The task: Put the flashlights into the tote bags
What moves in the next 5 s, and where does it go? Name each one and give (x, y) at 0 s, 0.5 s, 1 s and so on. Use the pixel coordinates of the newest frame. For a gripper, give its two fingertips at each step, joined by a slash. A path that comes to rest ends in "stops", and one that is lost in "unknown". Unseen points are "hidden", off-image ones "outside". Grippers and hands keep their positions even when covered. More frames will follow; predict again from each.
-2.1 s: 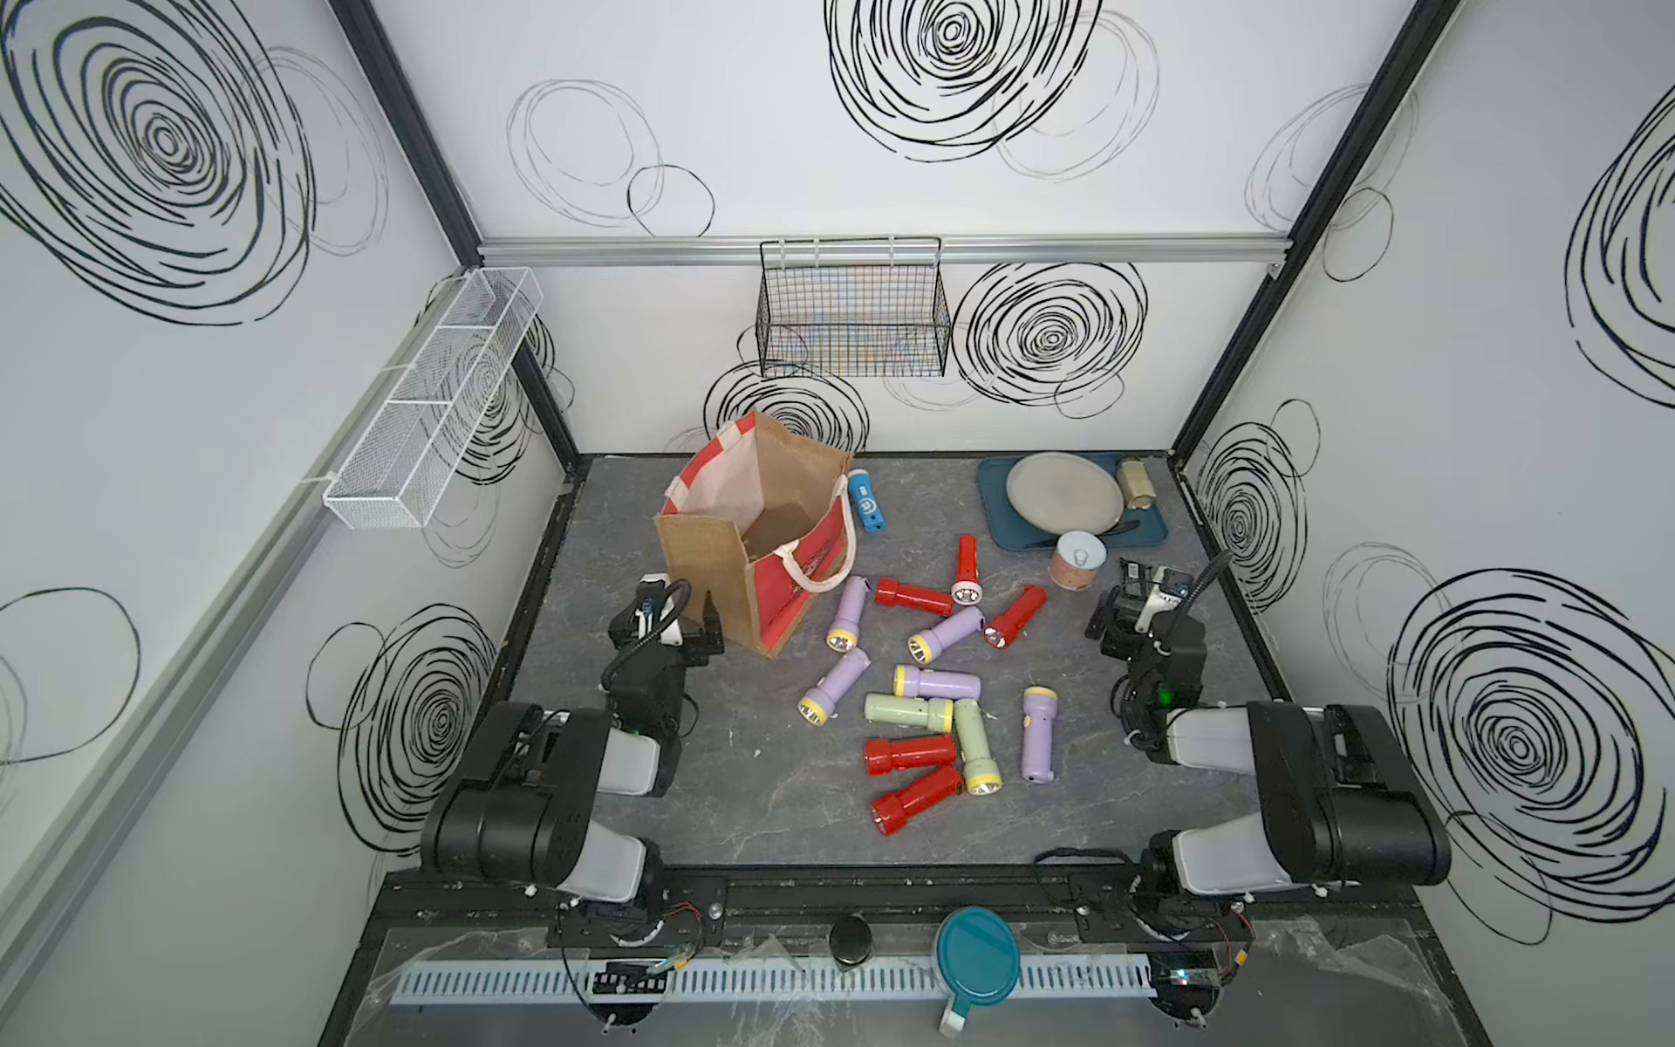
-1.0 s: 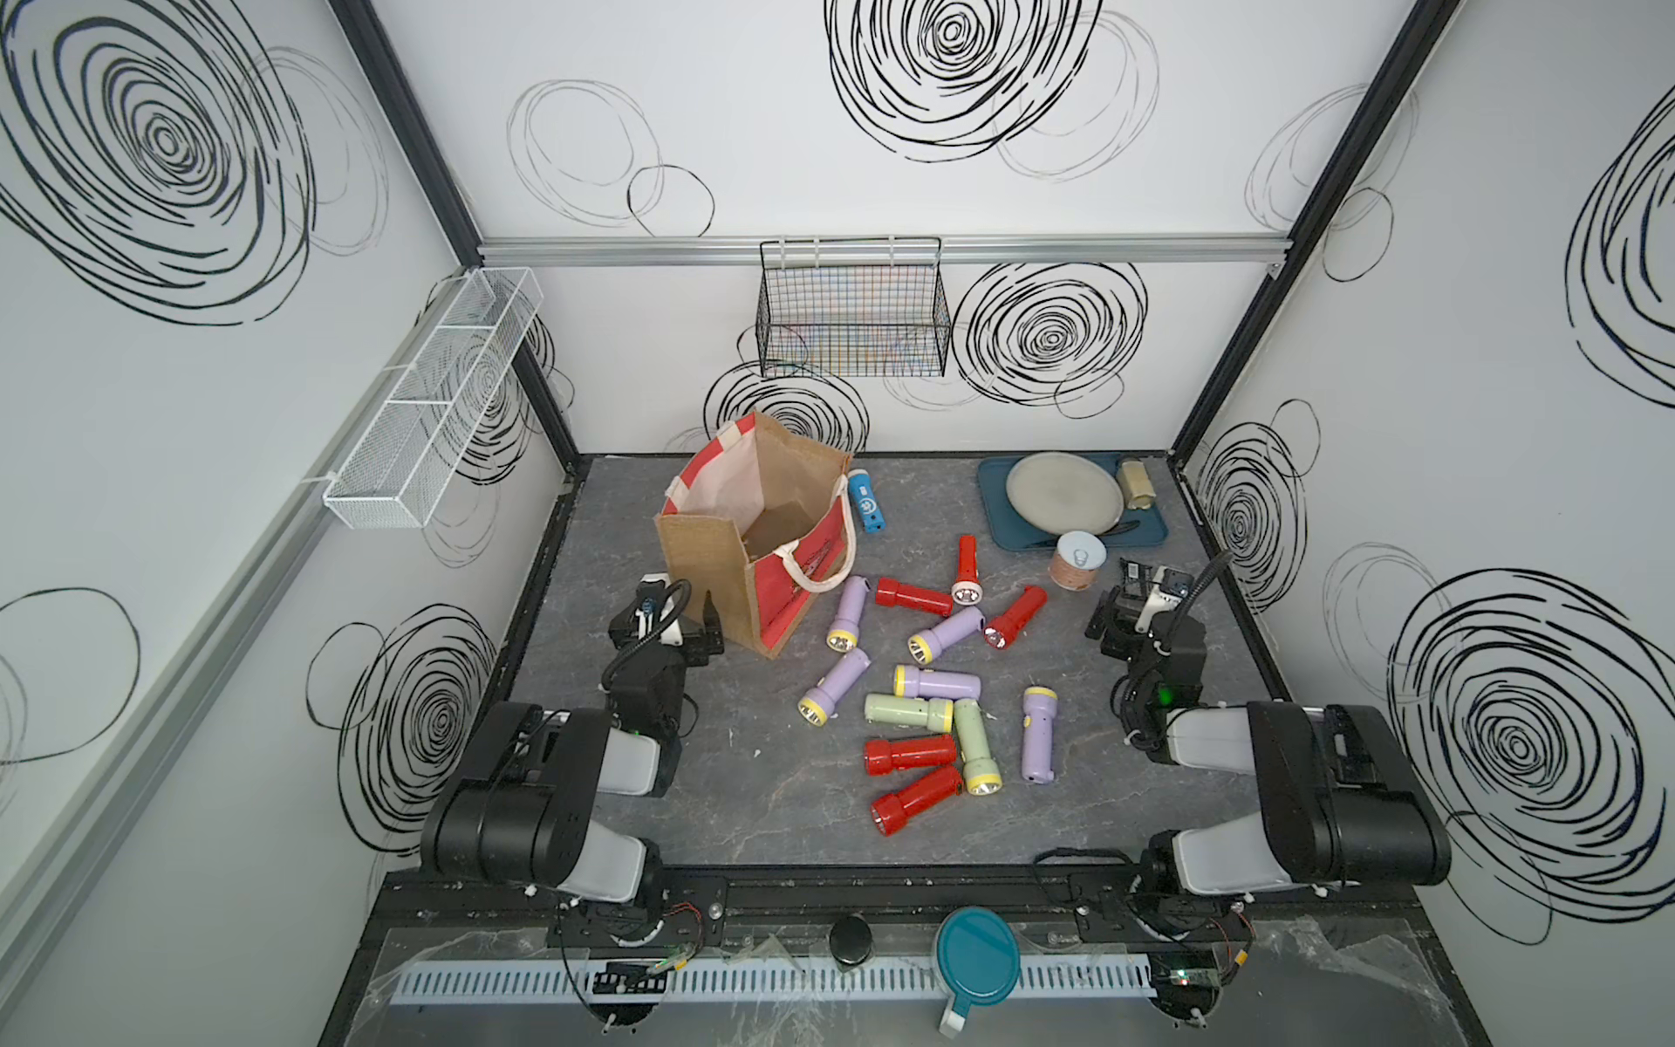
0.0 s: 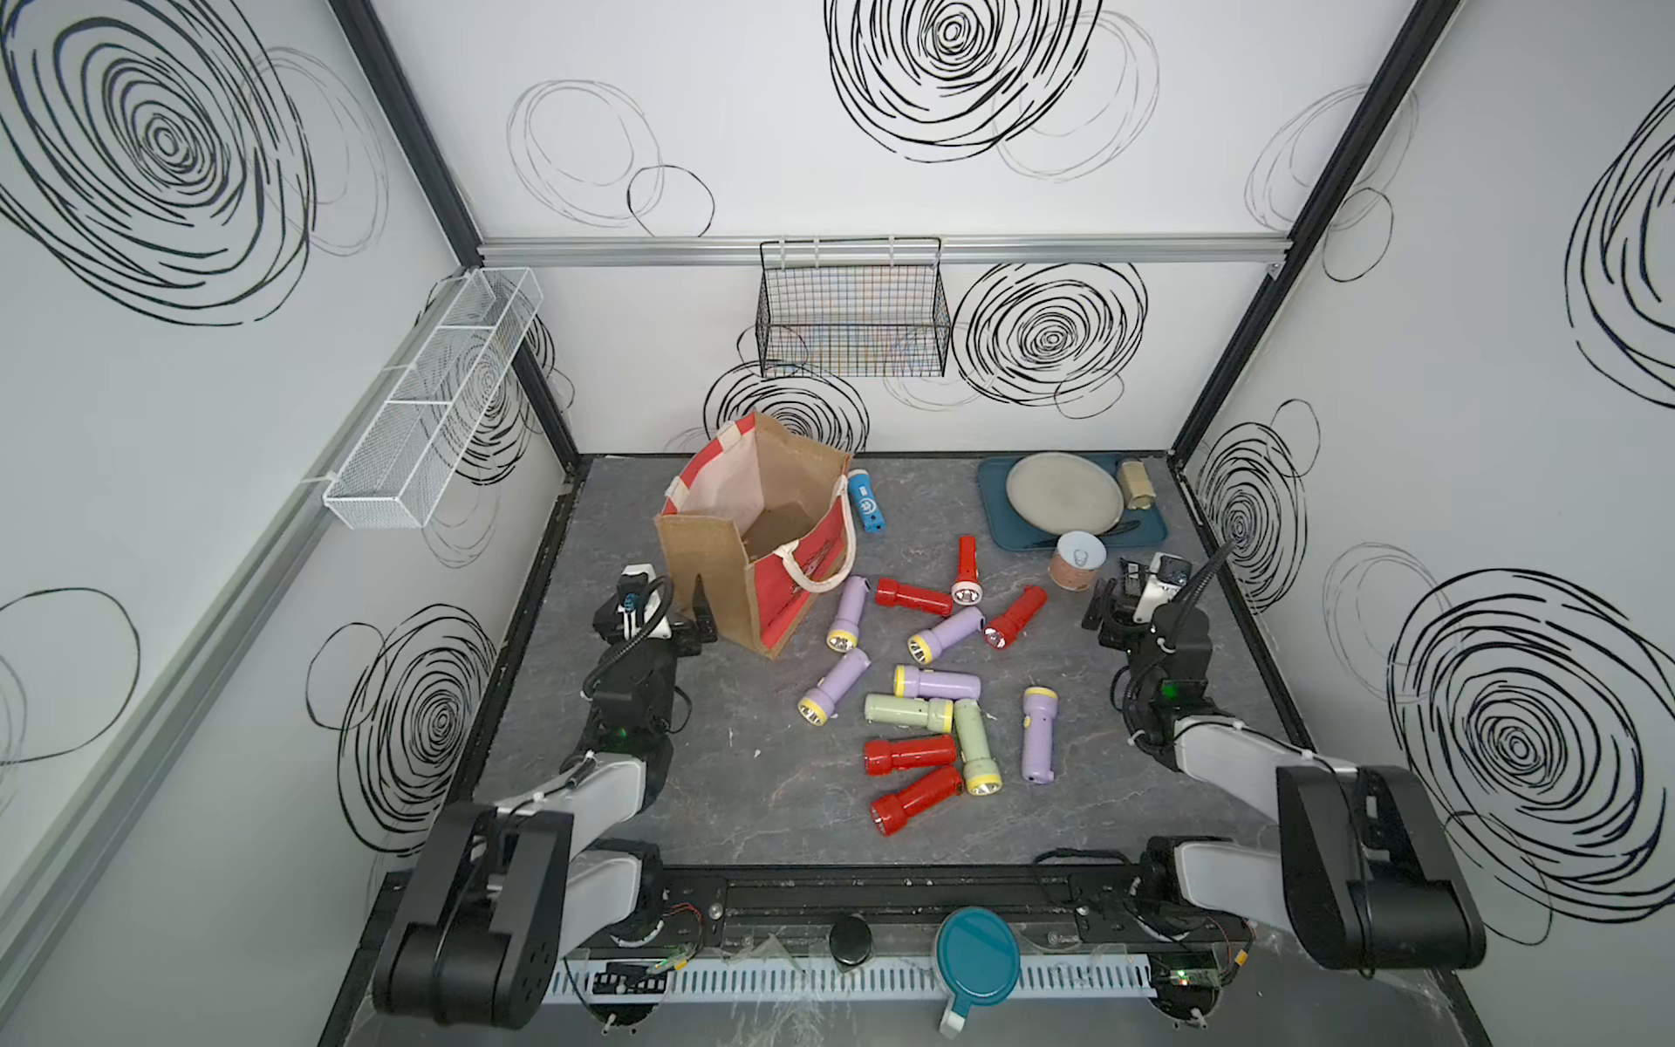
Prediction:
purple flashlight: (835, 686) (835, 686) hidden hidden (835, 686) (836, 687) (840, 679) (841, 618) (842, 557) (783, 484) (764, 516)
left gripper: (667, 581)/(701, 578) (727, 589)/(748, 591) (822, 630)/(824, 658) (887, 665)/(884, 708) (843, 676)/(879, 692) (832, 681)/(867, 696) (833, 668)/(859, 683) (834, 606)/(864, 619) (835, 544)/(868, 555) (772, 472)/(803, 476) (751, 508)/(780, 510)
right gripper: (1086, 618)/(1104, 581) (1068, 596)/(1084, 560) (1022, 640)/(1027, 601) (986, 676)/(982, 634) (992, 681)/(987, 639) (992, 681)/(987, 639) (992, 677)/(987, 635) (992, 660)/(987, 615) (992, 642)/(987, 595) (979, 630)/(974, 586) (974, 618)/(969, 577)

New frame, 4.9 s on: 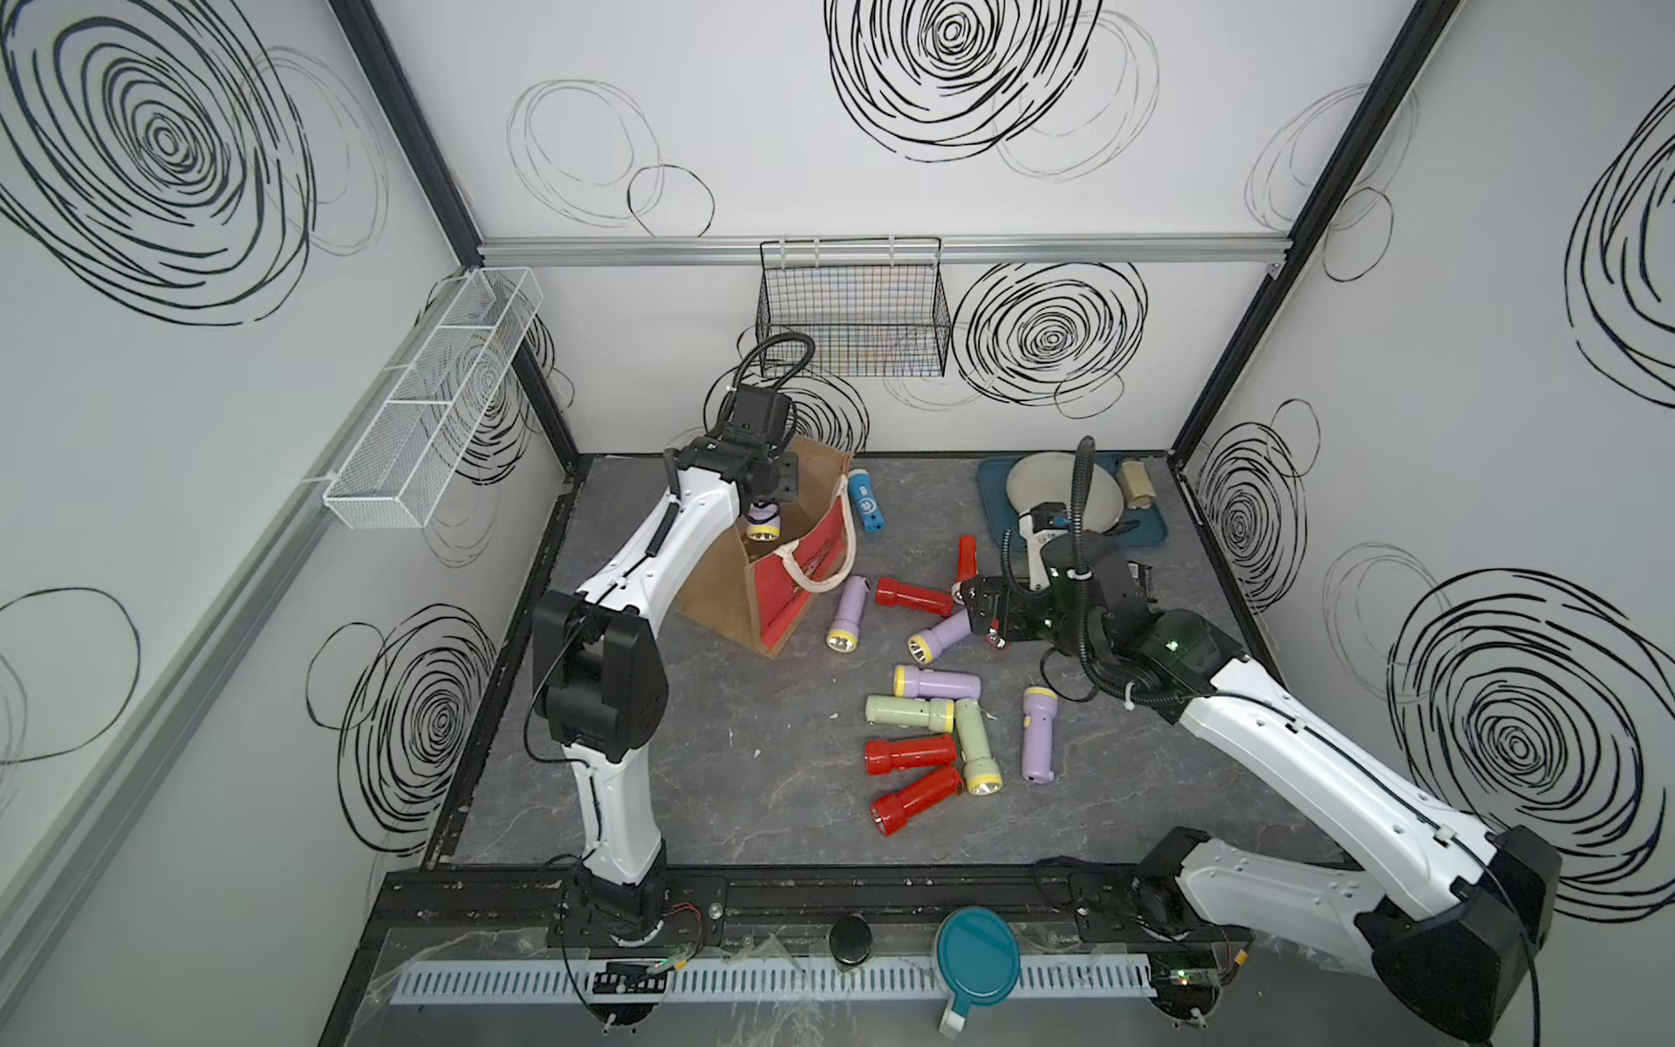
blue flashlight: (866, 500) (866, 500) (866, 500) (866, 500) (866, 500) (866, 500) (866, 500) (866, 500) (870, 498) (887, 500) (921, 539)
left gripper: (751, 505)/(780, 508) (751, 518)/(783, 521) (751, 514)/(786, 513) (751, 509)/(790, 504) (791, 535)/(811, 517) (807, 544)/(814, 506) (796, 547)/(785, 507) (780, 551)/(761, 510) (771, 548)/(750, 508) (764, 558)/(746, 518) (803, 578)/(796, 535)
right gripper: (971, 626)/(966, 584) (987, 589)/(984, 550) (975, 554)/(978, 519) (963, 520)/(972, 488) (931, 494)/(944, 467) (890, 500)/(899, 472) (865, 513)/(873, 484) (859, 511)/(877, 495) (861, 508)/(884, 497) (877, 513)/(900, 503) (910, 548)/(934, 540)

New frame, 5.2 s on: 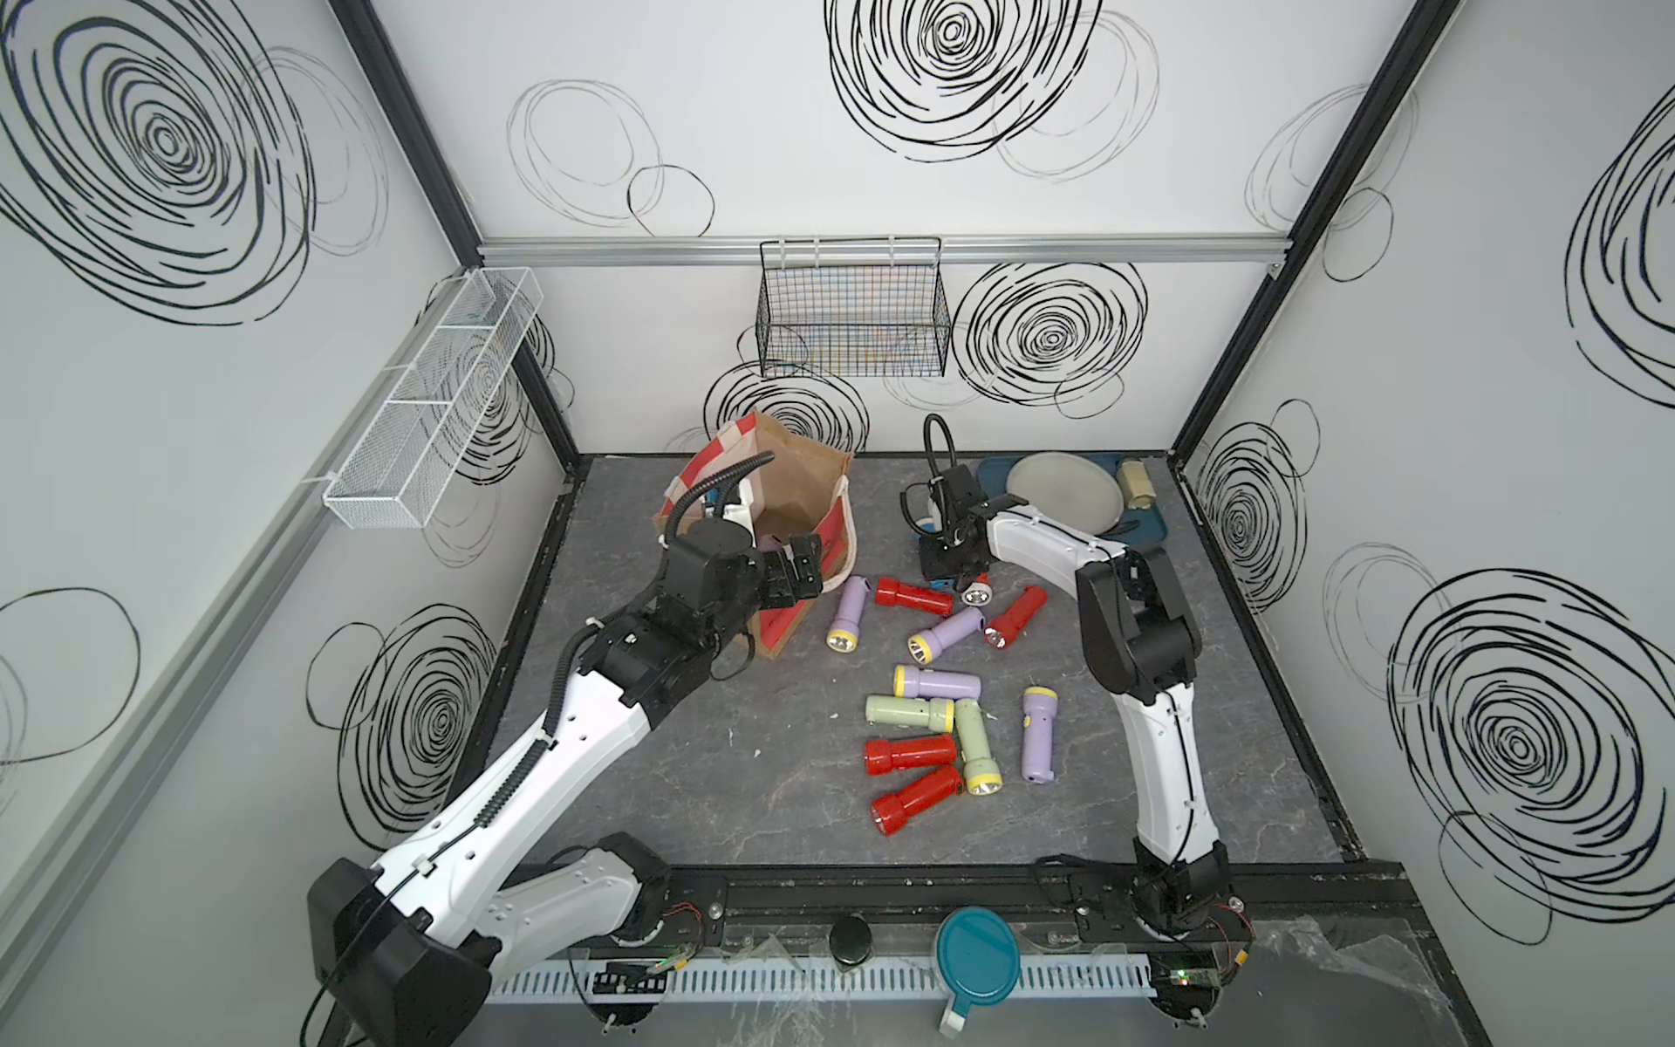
blue flashlight: (934, 555) (937, 555) (932, 539) (900, 492) (881, 497) (869, 500) (858, 497) (808, 460) (774, 466) (769, 512) (785, 534)
left gripper: (819, 586)/(817, 542) (832, 599)/(832, 550) (824, 560)/(819, 516) (877, 526)/(882, 479) (875, 519)/(882, 483) (873, 513)/(876, 486) (864, 506)/(864, 484) (808, 468)/(818, 449) (767, 469)/(788, 459) (756, 503)/(786, 505) (763, 492)/(799, 493)
right gripper: (924, 563)/(947, 555) (924, 563)/(950, 555) (926, 563)/(947, 547) (895, 531)/(916, 516) (879, 540)/(898, 521) (869, 543)/(888, 523) (860, 547)/(879, 519) (898, 543)/(888, 503) (937, 547)/(917, 509) (950, 558)/(942, 530) (964, 565)/(958, 534)

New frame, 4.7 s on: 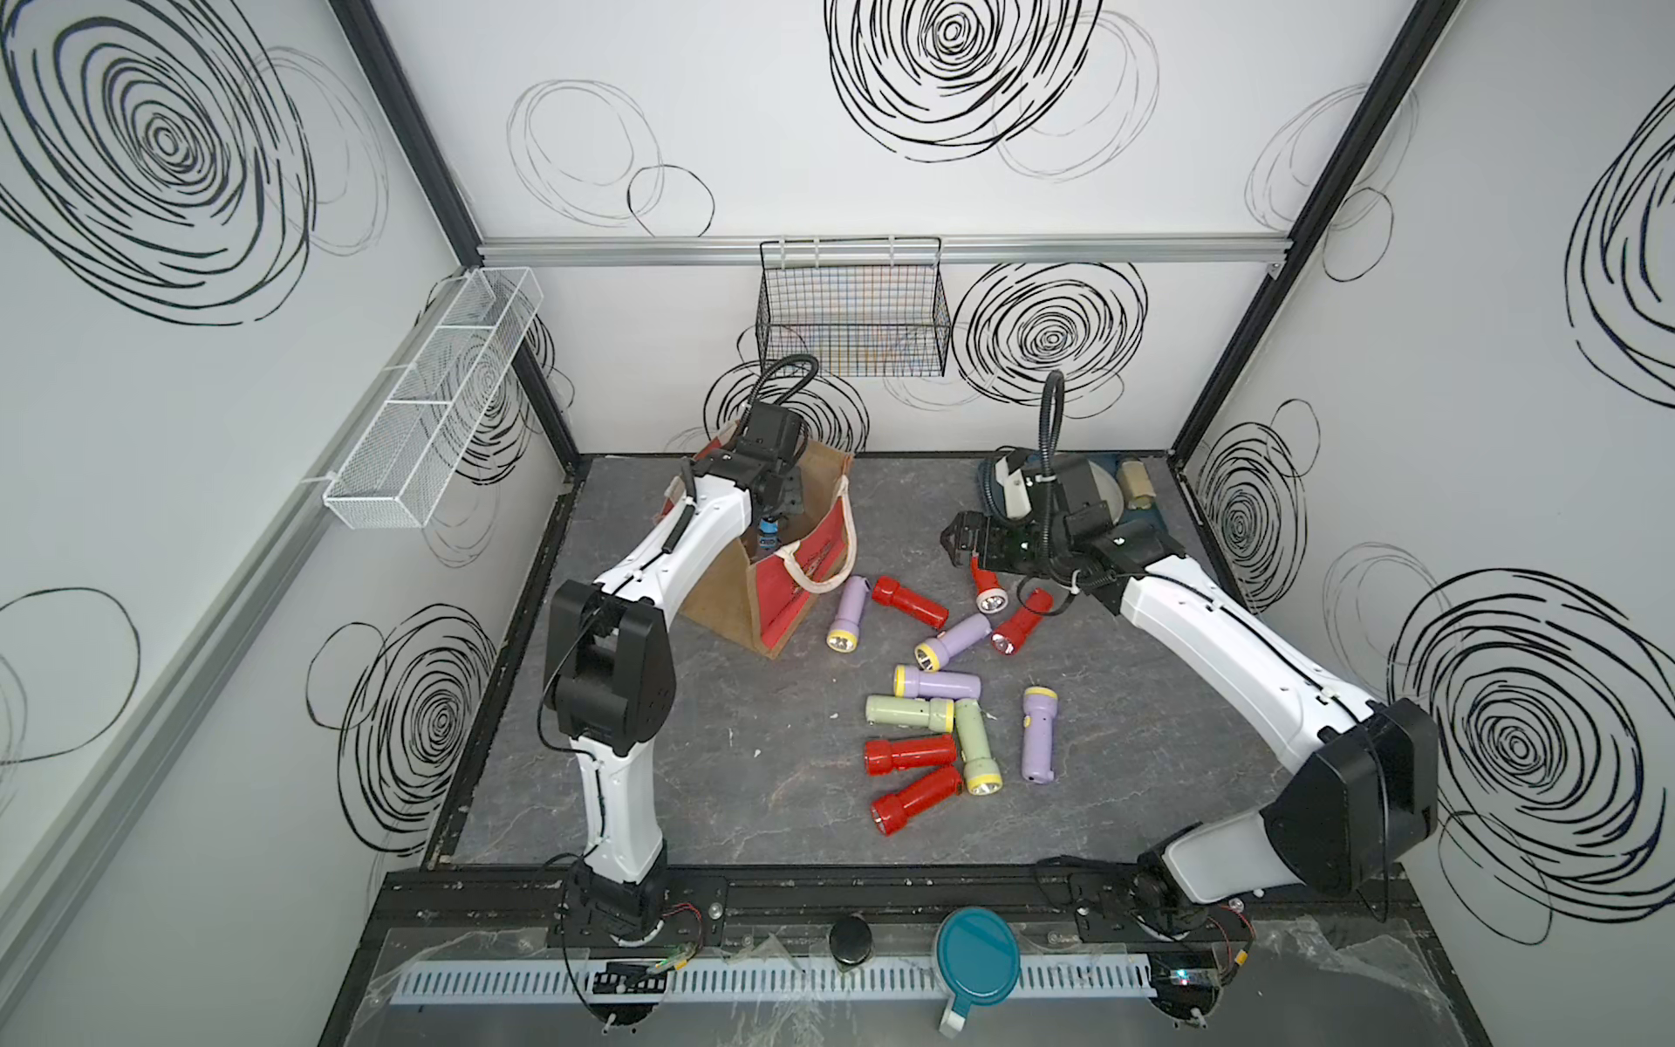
purple flashlight: (1039, 733) (1039, 733) (1039, 733) (1039, 733) (1039, 733) (1039, 733) (1041, 729) (1033, 696) (979, 601) (881, 500) (800, 481)
left gripper: (754, 508)/(788, 510) (769, 482)/(806, 482) (903, 610)/(932, 586) (994, 722)/(1026, 693) (1021, 743)/(1060, 734) (1021, 741)/(1060, 740) (1027, 732)/(1058, 734) (1020, 699)/(1049, 701) (964, 607)/(991, 612) (869, 510)/(898, 515) (788, 484)/(819, 487)
right gripper: (950, 560)/(942, 531) (974, 568)/(968, 537) (1026, 626)/(1023, 599) (1089, 655)/(1092, 627) (1119, 647)/(1128, 618) (1113, 638)/(1128, 605) (1110, 638)/(1126, 602) (1114, 628)/(1127, 585) (1073, 622)/(1077, 583) (1001, 599)/(1000, 565) (948, 577)/(946, 541)

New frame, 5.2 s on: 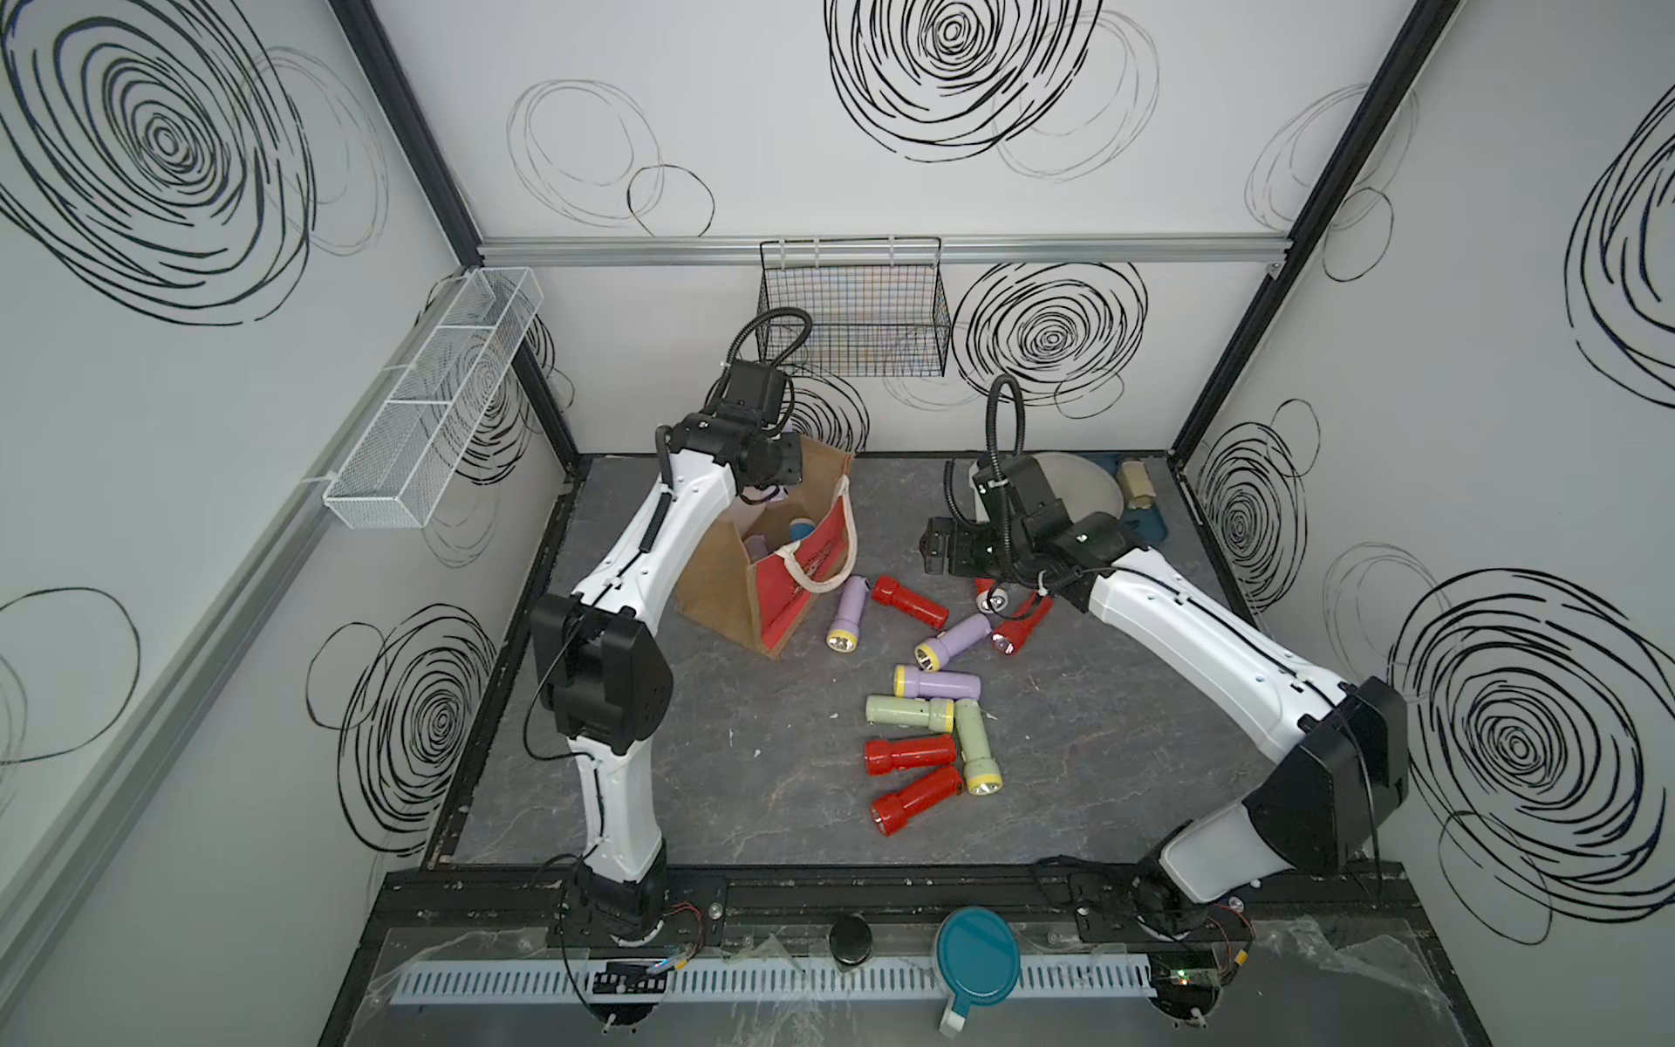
purple flashlight: (767, 474) (771, 501) (777, 523) (772, 537) hidden (772, 537) (772, 537) (772, 537) (772, 537) hidden hidden
red flashlight: (1023, 620) (1023, 620) (1023, 620) (1023, 620) (1023, 620) (1023, 620) (1023, 620) (1036, 627) (1016, 624) (979, 587) (944, 562)
left gripper: (756, 474)/(788, 476) (761, 496)/(792, 498) (766, 516)/(798, 516) (795, 527)/(833, 524) (855, 570)/(890, 554) (927, 652)/(961, 621) (942, 680)/(971, 641) (940, 672)/(958, 628) (934, 635)/(942, 586) (909, 578)/(925, 531) (926, 572)/(942, 523)
right gripper: (926, 568)/(924, 531) (927, 571)/(924, 533) (931, 575)/(929, 536) (973, 577)/(971, 539) (1022, 597)/(1022, 567) (1029, 595)/(1050, 615) (1021, 601)/(1050, 626) (1025, 615)/(1054, 626) (1000, 622)/(1023, 616) (969, 593)/(985, 574) (939, 573)/(955, 552)

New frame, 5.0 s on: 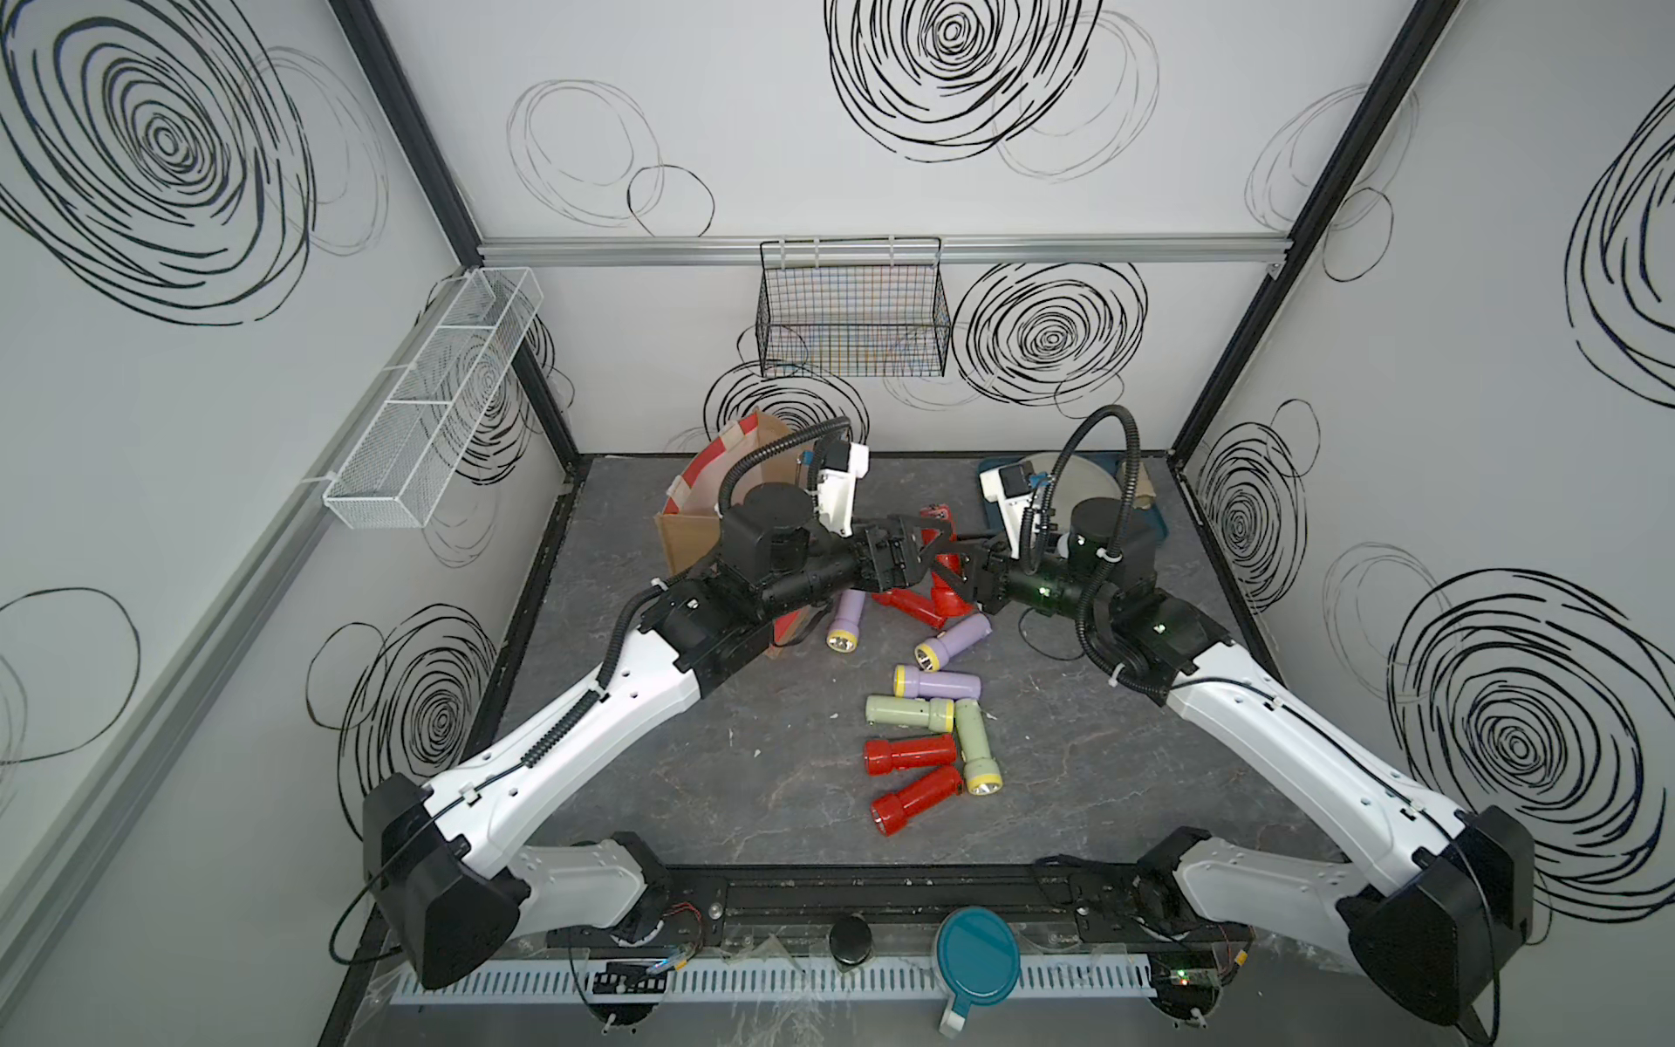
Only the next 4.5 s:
red flashlight: (945, 563) (931, 557) (926, 555) (921, 551) (883, 532) (814, 483) (776, 468) (779, 502) (776, 527) (771, 537)
left gripper: (926, 573)/(942, 523) (926, 561)/(941, 521) (921, 552)/(931, 523) (916, 545)/(926, 519) (875, 524)/(885, 498) (802, 474)/(818, 456) (763, 461)/(786, 454) (766, 495)/(793, 494) (770, 508)/(804, 507) (779, 494)/(817, 490)
right gripper: (940, 573)/(955, 552) (928, 573)/(947, 555) (921, 573)/(942, 555) (916, 574)/(936, 549) (914, 581)/(900, 541) (924, 588)/(888, 545) (935, 588)/(905, 547) (947, 585)/(923, 547) (955, 582)/(936, 546) (976, 569)/(966, 536)

